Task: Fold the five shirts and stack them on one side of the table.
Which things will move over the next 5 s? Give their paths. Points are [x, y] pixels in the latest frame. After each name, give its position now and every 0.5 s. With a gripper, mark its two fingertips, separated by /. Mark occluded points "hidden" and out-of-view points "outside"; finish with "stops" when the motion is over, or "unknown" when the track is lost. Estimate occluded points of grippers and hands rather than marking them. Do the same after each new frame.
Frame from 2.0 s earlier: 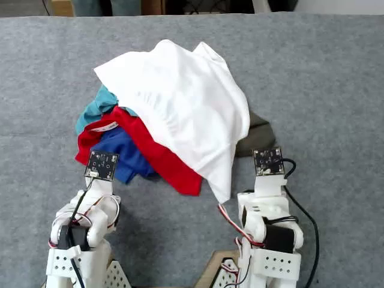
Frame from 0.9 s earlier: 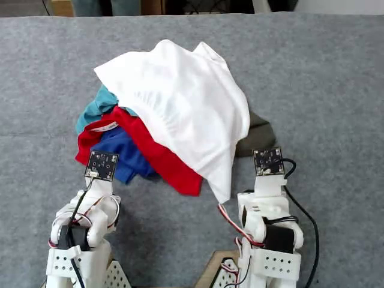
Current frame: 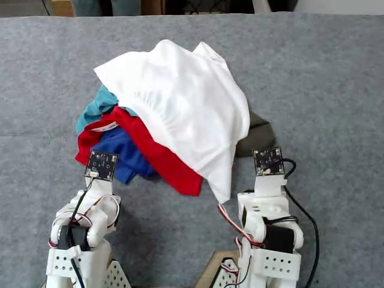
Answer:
white printed shirt: [183, 108] [183, 108] [183, 108] [183, 108] [183, 108] [181, 109] [175, 113] [172, 114] [170, 115] [184, 98] [193, 98]
red shirt: [151, 141] [151, 141] [151, 141] [151, 141] [151, 141] [149, 141] [142, 142] [140, 142] stops
left gripper: [109, 211]/[103, 210] [109, 211]/[103, 210] [109, 211]/[103, 210] [98, 186]/[85, 185] [118, 146]/[91, 149] [142, 130]/[114, 135] [120, 129]/[109, 132] [112, 128]/[106, 130] stops
right gripper: [254, 203]/[260, 203] [254, 203]/[260, 203] [254, 203]/[260, 203] [254, 203]/[260, 203] [252, 203]/[258, 203] [247, 202]/[255, 200] [244, 199]/[257, 195] [205, 161]/[222, 155] [180, 129]/[192, 124] [227, 115]/[235, 114] [304, 132]/[311, 135]

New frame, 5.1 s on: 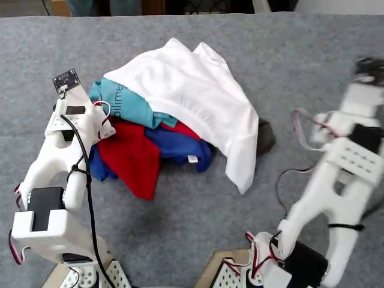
white printed shirt: [195, 98] [195, 98] [195, 100] [195, 100] [195, 100] [216, 100] [263, 126] [275, 134] stops
teal shirt: [140, 94] [140, 94] [140, 94] [140, 94] [140, 94] [140, 94] [140, 94] [141, 93] [139, 92] [137, 89] [130, 83]
red shirt: [139, 142] [139, 142] [139, 142] [139, 142] [139, 142] [139, 142] [139, 142] [144, 143] [146, 133] [145, 127] [127, 122]
royal blue shirt: [145, 151] [145, 151] [145, 151] [145, 151] [145, 151] [145, 151] [145, 151] [147, 151] [143, 153] [141, 151] [127, 146]
dark olive shirt: [228, 123] [228, 123] [228, 123] [228, 123] [228, 123] [228, 123] [228, 123] [228, 123] [228, 123] [228, 123] [213, 120]
left gripper: [110, 128]/[104, 130] [110, 128]/[104, 130] [110, 128]/[104, 130] [110, 128]/[104, 130] [110, 128]/[104, 130] [110, 128]/[104, 130] [110, 128]/[104, 130] [128, 128]/[110, 134] [195, 111]/[156, 114] [200, 116]/[178, 115] [165, 110]/[156, 110]
right gripper: [319, 136]/[326, 139] [226, 142]/[241, 139] [242, 125]/[253, 125] [241, 114]/[260, 115] [229, 112]/[238, 112] [271, 100]/[279, 101] [330, 134]/[335, 138] [316, 168]/[322, 173] [307, 177]/[313, 181] stops

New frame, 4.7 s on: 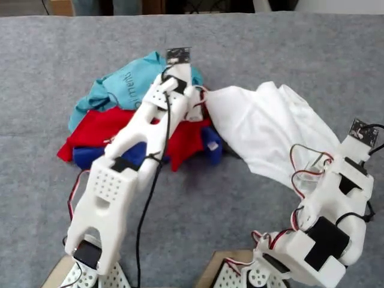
teal shirt: [136, 88] [127, 80] [93, 79] [71, 77] [65, 76] [63, 75] [65, 74] [65, 74] [55, 75] [38, 77] [21, 79]
red shirt: [143, 126] [117, 119] [64, 119] [31, 121] [28, 125] [24, 128] [23, 129] [23, 129] [21, 133] [17, 141] [13, 148]
royal blue shirt: [141, 150] [117, 143] [63, 148] [29, 154] [27, 160] [25, 163] [25, 163] [25, 163] [24, 163] stops
dark olive shirt: [228, 123] [203, 119] [171, 117] [152, 116] [151, 116] [122, 108] [63, 93] [57, 99] [45, 108] [30, 118] [16, 127]
left gripper: [191, 119]/[181, 118] [148, 104]/[139, 104] [69, 101]/[61, 104] [43, 103]/[36, 107] [96, 111]/[89, 113] [86, 101]/[81, 103] [14, 68]/[7, 75] [69, 55]/[40, 69] outside outside outside

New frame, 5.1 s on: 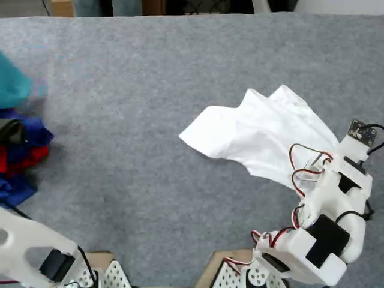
white printed shirt: [269, 137] [269, 137] [269, 140] [271, 142] [273, 145] [271, 147] [208, 137] [90, 130] [112, 129] [137, 143] [140, 147]
teal shirt: [10, 85] [14, 101] [19, 99] [19, 99] [19, 99] [19, 99] [19, 99] hidden [19, 99] stops
dark olive shirt: [10, 131] [11, 141] [13, 137] [13, 137] [13, 137] [13, 137] [13, 137] hidden [13, 137] stops
left gripper: outside outside outside outside outside [184, 136]/[178, 135] [98, 107]/[93, 109] outside [177, 96]/[170, 94] [223, 155]/[210, 141] [163, 101]/[132, 101]
right gripper: [307, 177]/[313, 182] [304, 175]/[311, 180] [308, 169]/[319, 176] [314, 184]/[324, 192] [321, 198]/[329, 208] [326, 210]/[334, 221] [327, 207]/[333, 218] [311, 195]/[318, 203] [305, 191]/[312, 198] [317, 193]/[324, 200] [297, 181]/[307, 187]

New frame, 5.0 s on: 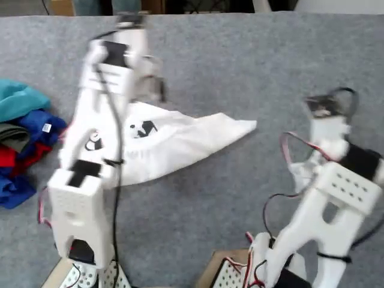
white printed shirt: [140, 147] [140, 147] [140, 147] [140, 147] [140, 147] [140, 147] [139, 148] [139, 148] [145, 156] [151, 164] [157, 172]
left gripper: [163, 101]/[132, 101] [95, 168]/[80, 161] [112, 196]/[95, 183] [99, 201]/[82, 194] [55, 185]/[43, 193] [54, 186]/[43, 194] [61, 184]/[51, 193] [68, 182]/[58, 191] [92, 164]/[78, 171] [116, 145]/[97, 151] [140, 126]/[116, 131]
right gripper: [297, 181]/[307, 187] [255, 148]/[267, 146] [247, 133]/[257, 132] [207, 127]/[216, 124] [150, 136]/[161, 130] [166, 130]/[178, 125] [168, 139]/[178, 134] [170, 148]/[177, 143] [200, 155]/[209, 151] [229, 162]/[240, 158] [258, 169]/[272, 166]

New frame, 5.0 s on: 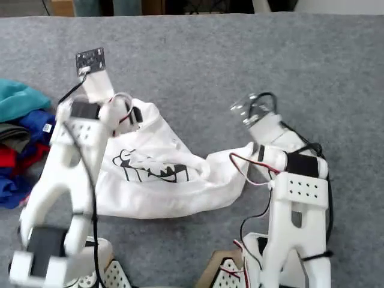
white printed shirt: [157, 172] [157, 172] [157, 172] [157, 172] [155, 171] [154, 169] [152, 167] [150, 169] [149, 170] [131, 163] [122, 160]
left gripper: [140, 126]/[116, 131] [160, 127]/[136, 136] [157, 131]/[143, 137] [157, 131]/[145, 136] [151, 124]/[140, 127] [144, 116]/[135, 118] [138, 109]/[130, 110] [121, 130]/[113, 129] [106, 137]/[99, 137] [83, 134]/[75, 134] [72, 133]/[64, 133]
right gripper: [258, 169]/[272, 166] [255, 154]/[276, 152] [254, 153]/[274, 151] [254, 153]/[274, 151] [254, 153]/[275, 151] [255, 153]/[275, 151] [255, 153]/[275, 151] [201, 146]/[219, 137] [163, 132]/[179, 122] [152, 126]/[168, 116] [170, 129]/[184, 123]

